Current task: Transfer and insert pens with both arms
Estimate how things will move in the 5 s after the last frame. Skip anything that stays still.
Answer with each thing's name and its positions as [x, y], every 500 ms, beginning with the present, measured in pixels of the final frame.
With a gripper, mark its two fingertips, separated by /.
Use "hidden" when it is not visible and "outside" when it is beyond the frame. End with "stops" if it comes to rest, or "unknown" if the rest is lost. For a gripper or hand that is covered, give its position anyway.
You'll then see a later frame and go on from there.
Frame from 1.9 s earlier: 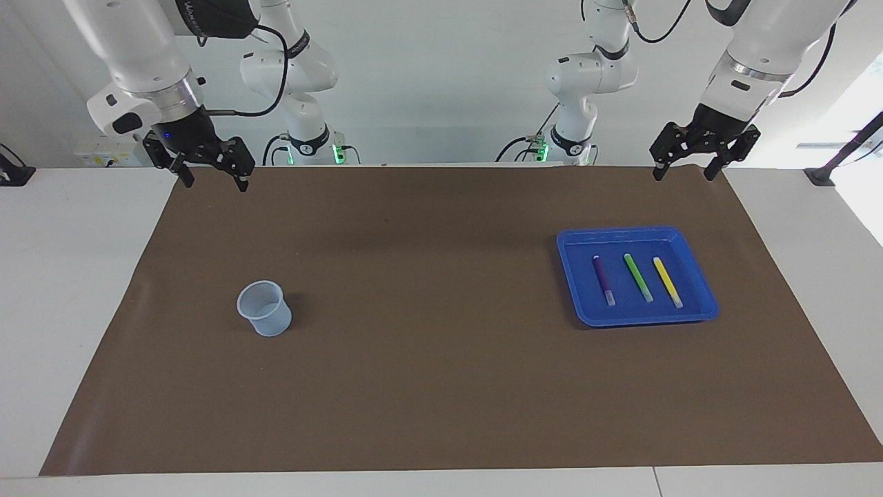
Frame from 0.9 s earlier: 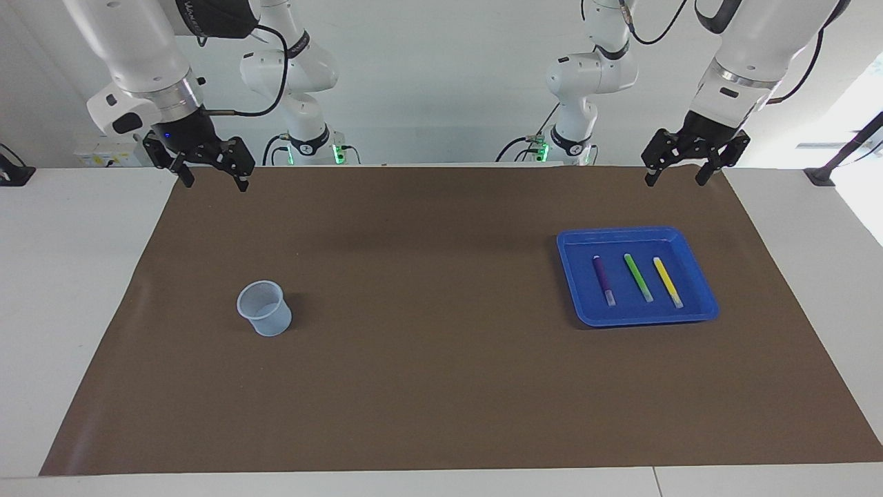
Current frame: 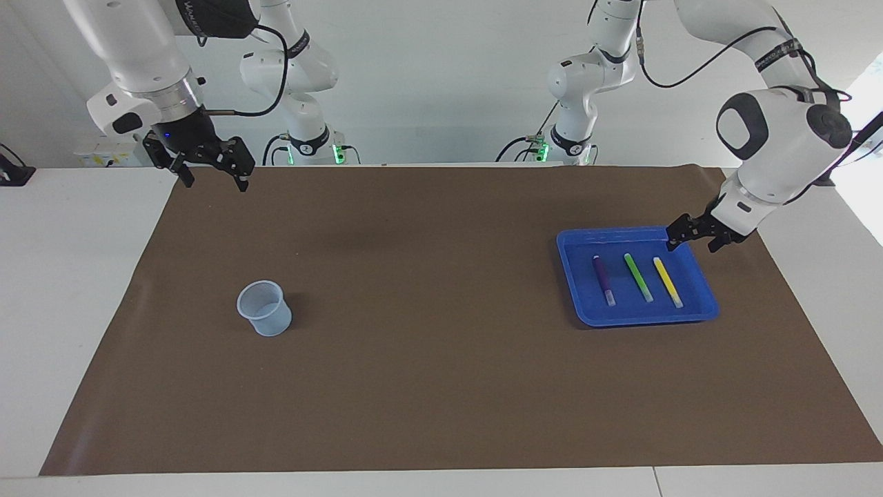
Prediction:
yellow pen: [668, 282] [668, 282] [668, 282] [668, 282] [668, 282] [668, 282] [671, 282] [656, 263] [613, 230] [516, 191] [435, 185]
robot's left gripper: [670, 253]/[708, 254] [658, 270]/[692, 271] [651, 276]/[680, 277] [653, 279]/[677, 280] [661, 283]/[682, 284] [664, 287]/[678, 287] [668, 288]/[674, 288] [673, 275]/[680, 275] [613, 238]/[618, 235] [521, 199]/[523, 194] [437, 193]/[437, 188]
robot's right gripper: [192, 184]/[243, 188] [192, 184]/[243, 188] [192, 184]/[243, 188] [192, 184]/[243, 188] [192, 184]/[243, 188] [192, 184]/[243, 188] [192, 184]/[243, 188] [192, 184]/[243, 188] [192, 183]/[243, 188] [219, 184]/[269, 184] [274, 182]/[319, 172]

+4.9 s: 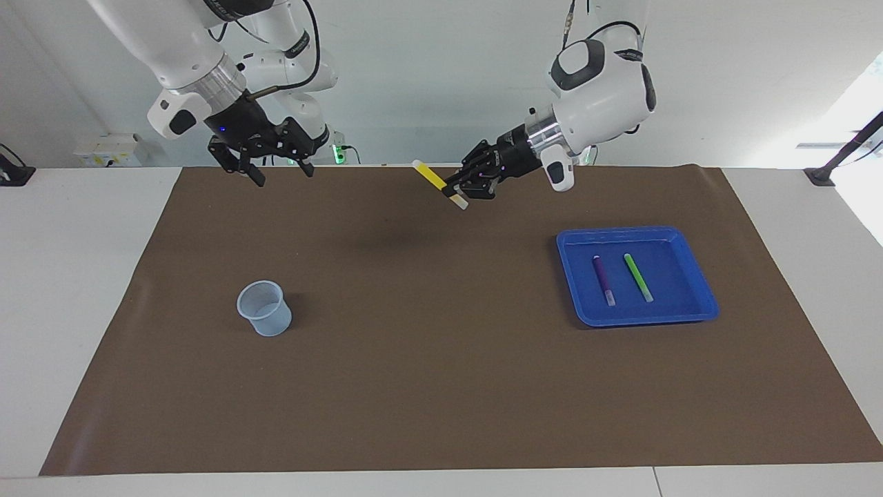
yellow pen: [440, 185] [416, 183] [411, 182] [407, 183] [407, 184] [401, 186] [358, 207] [264, 246] [239, 278] [249, 287] [254, 289]
robot's left gripper: [445, 194]/[445, 188] [418, 192]/[417, 186] [413, 192]/[412, 185] [411, 192]/[410, 186] [411, 194]/[409, 187] [414, 201]/[409, 184] [440, 217]/[431, 181] [516, 237]/[517, 206] [588, 245]/[604, 223] [641, 258]/[674, 247] [644, 291]/[679, 285]
robot's right gripper: [264, 183]/[309, 174] [334, 183]/[378, 173] [367, 186]/[409, 175] [374, 182]/[412, 171] [394, 179]/[403, 176] [390, 181]/[399, 178] [325, 208]/[335, 207] [251, 236]/[261, 234] [226, 273]/[236, 270] [237, 283]/[246, 280] [244, 285]/[252, 282]

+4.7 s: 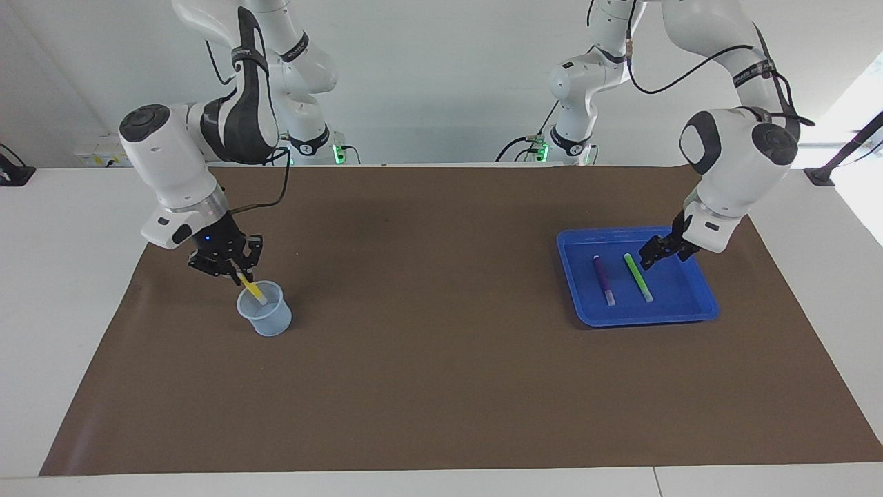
green pen: [639, 277] [639, 277] [639, 277] [639, 277] [640, 278] [644, 275] [610, 255] [563, 233] [467, 194] [421, 191] [419, 192]
robot's left gripper: [644, 276]/[679, 269] [637, 292]/[671, 288] [626, 286]/[657, 282] [631, 286]/[646, 284] [635, 286]/[641, 285] [643, 283]/[649, 282] [615, 263]/[620, 261] [539, 233]/[542, 228] [469, 206]/[469, 199] [423, 202]/[423, 196] [419, 204]/[418, 198]
robot's right gripper: [242, 282]/[251, 279] [245, 285]/[253, 283] [233, 286]/[264, 278] [206, 278]/[254, 267] [197, 218]/[247, 216] [196, 191]/[247, 189] [205, 190]/[257, 188] [212, 190]/[262, 188] [305, 180]/[348, 178] [355, 188]/[392, 189] [382, 185]/[420, 186]

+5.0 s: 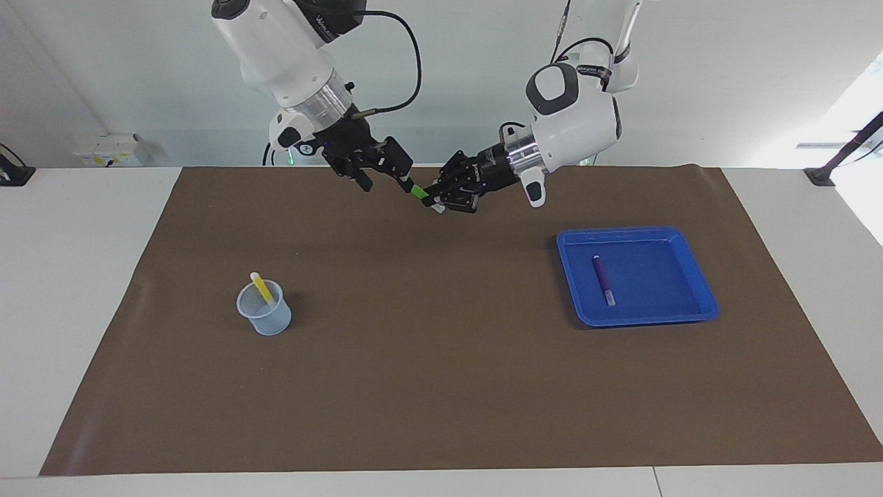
yellow pen: [265, 294] [265, 294] [265, 294] [265, 294] [265, 294] [265, 294] [267, 303] [269, 310] stops
green pen: [419, 192] [417, 193] [415, 195] [362, 216] [293, 246] [263, 266] [251, 296] [250, 309] stops
robot's left gripper: [419, 204]/[418, 198] [419, 205]/[418, 198] [417, 207]/[416, 200] [432, 226]/[423, 193] [509, 253]/[508, 222] [575, 262]/[592, 240] [598, 273]/[634, 265] [590, 286]/[625, 283] [588, 283]/[620, 283] [590, 285]/[611, 285] [599, 287]/[606, 287]
robot's right gripper: [381, 185]/[420, 187] [396, 189]/[413, 189] [400, 191]/[407, 191] [348, 208]/[356, 208] [278, 235]/[287, 234] [240, 270]/[249, 268] [235, 300]/[244, 297] [240, 304]/[249, 301] [235, 306]/[250, 302] [200, 301]/[249, 290] [178, 245]/[229, 243]

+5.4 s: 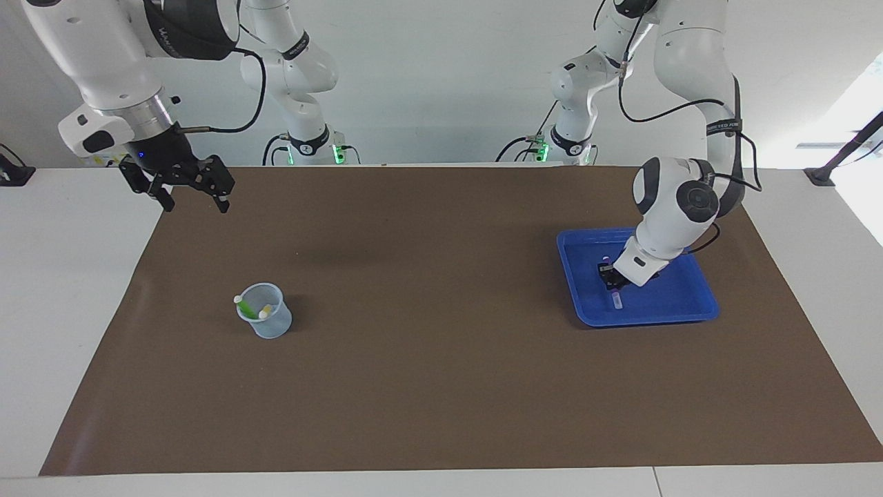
purple pen: [611, 282] [621, 266] [568, 232] [522, 210] [422, 211] [417, 211] [415, 210] [411, 210] [358, 227] [283, 250] [253, 273]
robot's left gripper: [607, 288]/[613, 288] [618, 272]/[624, 271] [562, 237]/[565, 233] [479, 214]/[479, 208] [422, 222]/[422, 215] [417, 221]/[416, 214] [416, 220]/[415, 213] [414, 221]/[412, 213] [424, 238]/[416, 205] [497, 258]/[503, 230] [574, 244]/[600, 224]
robot's right gripper: [173, 209]/[224, 210] [185, 204]/[235, 206] [199, 204]/[250, 205] [284, 203]/[326, 201] [359, 204]/[397, 206] [376, 201]/[414, 200] [393, 205]/[407, 204] [397, 206]/[404, 205] [342, 223]/[349, 223] [266, 246]/[275, 245] [239, 269]/[247, 268]

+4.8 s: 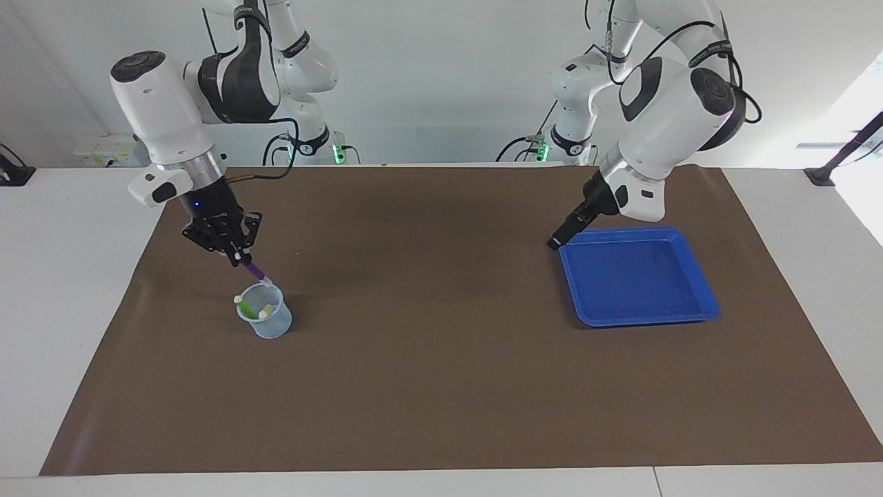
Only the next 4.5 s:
purple pen: [252, 268] [254, 284] [259, 299] [263, 301] [271, 304] stops
robot's left gripper: [548, 248]/[569, 226] [623, 231]/[664, 217] [646, 176]/[696, 172] [624, 183]/[671, 182] [638, 184]/[684, 182] stops
robot's right gripper: [239, 263]/[248, 262] [243, 283]/[252, 282] [249, 296]/[258, 295] [252, 299]/[269, 295] [229, 298]/[275, 288] [212, 258]/[259, 256] [193, 210]/[243, 212] [195, 198]/[244, 200] stops

